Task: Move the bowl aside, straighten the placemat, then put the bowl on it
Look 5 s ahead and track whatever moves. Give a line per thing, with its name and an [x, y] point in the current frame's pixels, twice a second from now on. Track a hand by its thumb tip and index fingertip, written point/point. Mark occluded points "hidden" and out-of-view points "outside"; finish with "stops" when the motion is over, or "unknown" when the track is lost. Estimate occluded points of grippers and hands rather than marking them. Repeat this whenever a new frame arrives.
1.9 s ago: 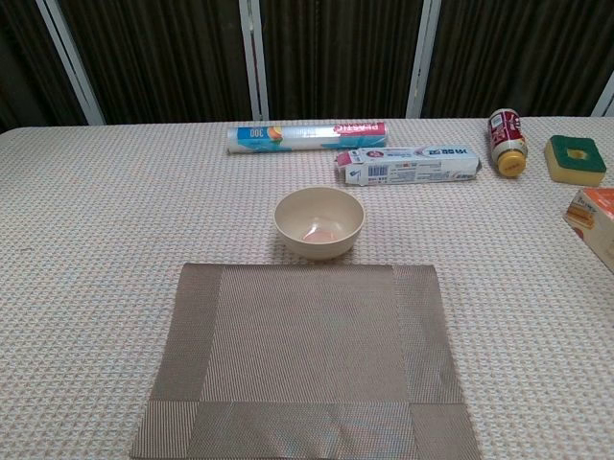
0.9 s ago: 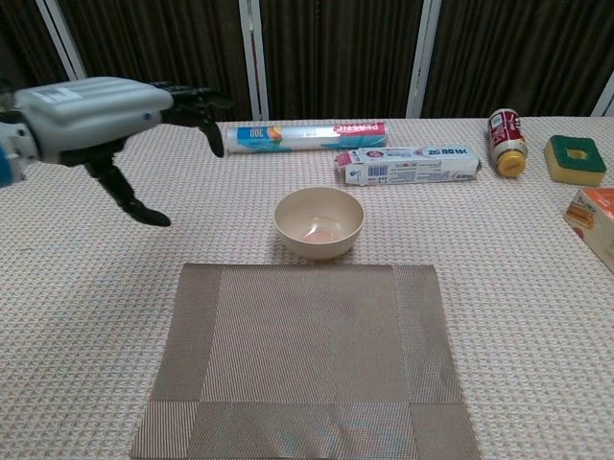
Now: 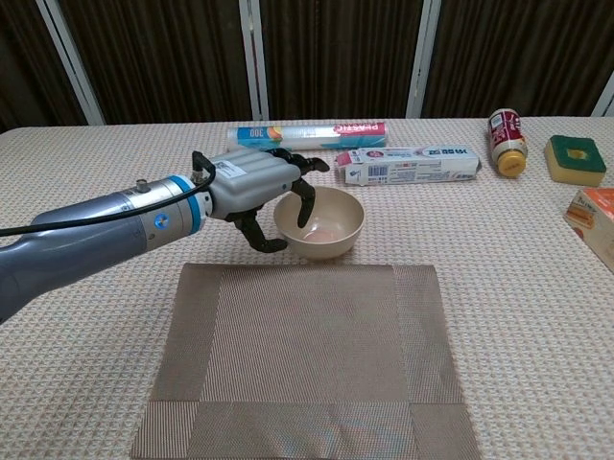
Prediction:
beige bowl: [319, 222] [315, 202] [195, 116] [60, 139] [16, 175] [24, 194] stops
left robot hand: [285, 244]/[301, 225] [289, 222]/[296, 206] [173, 137]/[178, 119] outside [2, 224]/[17, 183] [26, 223]/[53, 151] [99, 264]/[131, 214] [138, 377]/[170, 343] [120, 436]/[154, 405] [124, 453]/[159, 424] [143, 447]/[172, 425]

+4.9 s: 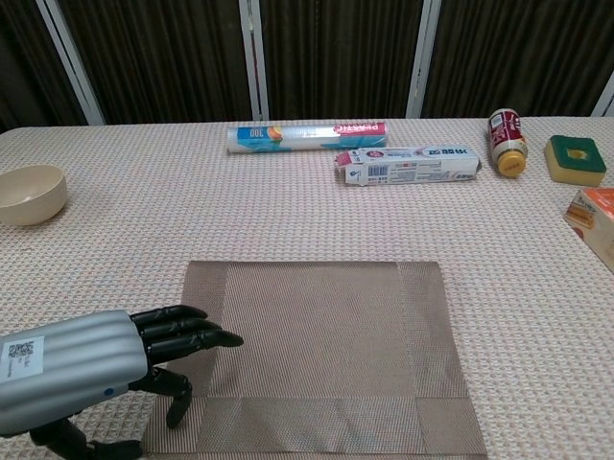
brown woven placemat: [314, 358] [318, 357] [322, 357] [325, 356] [325, 356] [323, 356] [323, 355] [324, 354] [326, 339] [323, 282] [290, 292]
left robot hand: [141, 448]/[171, 425] [153, 441]/[178, 425] [169, 429]/[193, 413] [184, 419]/[206, 403] [179, 416]/[197, 402] [169, 413]/[185, 398] [170, 417]/[180, 408] [181, 397]/[187, 392] [225, 266]/[231, 259] [225, 123]/[229, 113] [133, 154]/[133, 130]

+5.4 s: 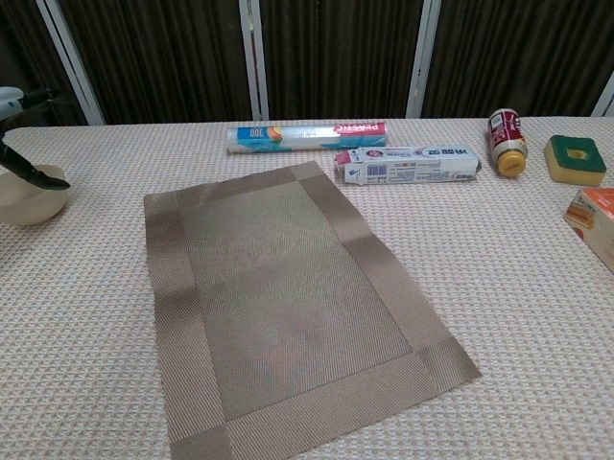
brown woven placemat: [286, 305] [286, 305] [286, 305] [286, 305] [286, 305] [286, 305] [287, 306] [297, 311] [325, 306] [374, 269] [366, 263]
right robot hand: outside [593, 317]/[505, 228] [501, 378]/[389, 291] [461, 387]/[362, 322] [468, 388]/[371, 325] [475, 379]/[382, 319] [451, 357]/[388, 315] [456, 361]/[443, 345] [494, 329]/[475, 316] [525, 193]/[484, 180] [515, 162]/[424, 109]

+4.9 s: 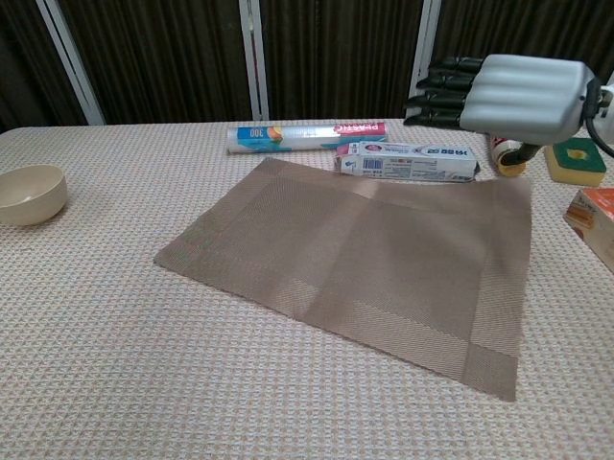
brown woven placemat: [366, 263] [365, 264] [365, 264] [365, 264] [365, 264] [365, 264] [365, 264] [365, 264] [368, 266] [367, 277] [346, 300]
left robot hand: outside outside [89, 241]/[125, 183] [152, 257]/[178, 220] [164, 266]/[186, 233] [158, 263]/[182, 232] [163, 264]/[184, 241] [175, 257]/[197, 237] [184, 260]/[196, 249] [183, 281]/[188, 277] [159, 344]/[165, 338]
right robot hand: [503, 161]/[406, 122] [565, 167]/[499, 59] outside outside outside outside outside outside outside outside outside

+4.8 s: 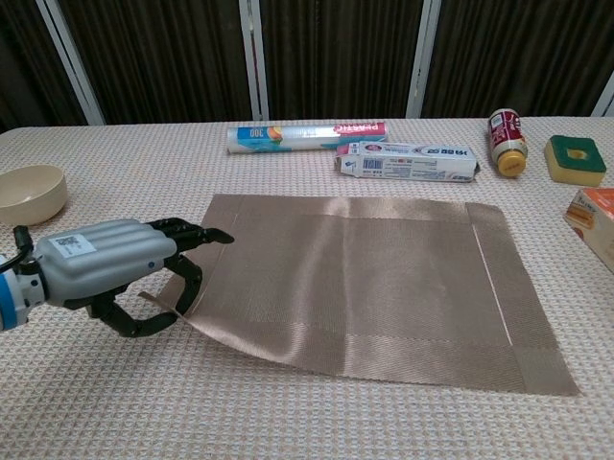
beige bowl: [25, 195] [25, 195] [25, 195] [25, 195] [25, 195] [25, 195] [28, 185] [30, 184] stops
brown woven placemat: [359, 289] [327, 316] [310, 324] [303, 328] stops
left robot hand: [175, 316]/[180, 310] [134, 385]/[142, 379] [95, 410]/[149, 364] [28, 372]/[127, 260] outside [0, 213]/[4, 174] [7, 219]/[15, 200] [6, 213]/[6, 204] [2, 206]/[1, 197] [0, 199]/[0, 186] [0, 198]/[0, 188]

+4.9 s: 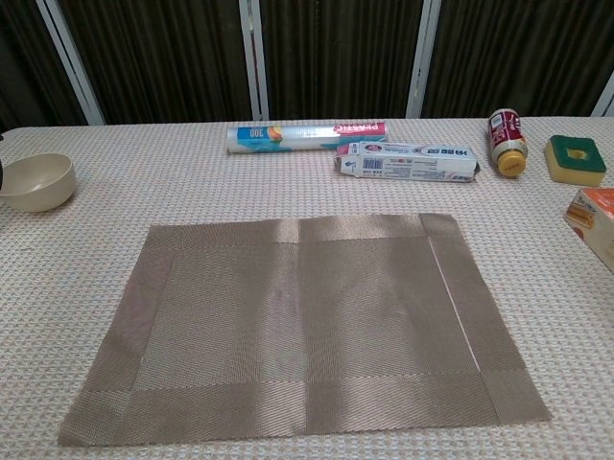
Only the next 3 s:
beige bowl: [35, 182] [23, 179] [31, 180] [98, 174] [178, 195] [248, 252] [263, 279]
left robot hand: [0, 199]/[0, 188] [0, 195]/[0, 187] [5, 193]/[5, 185] [66, 180]/[68, 173] [140, 198]/[144, 191] [199, 260]/[228, 209] [205, 296]/[269, 177]

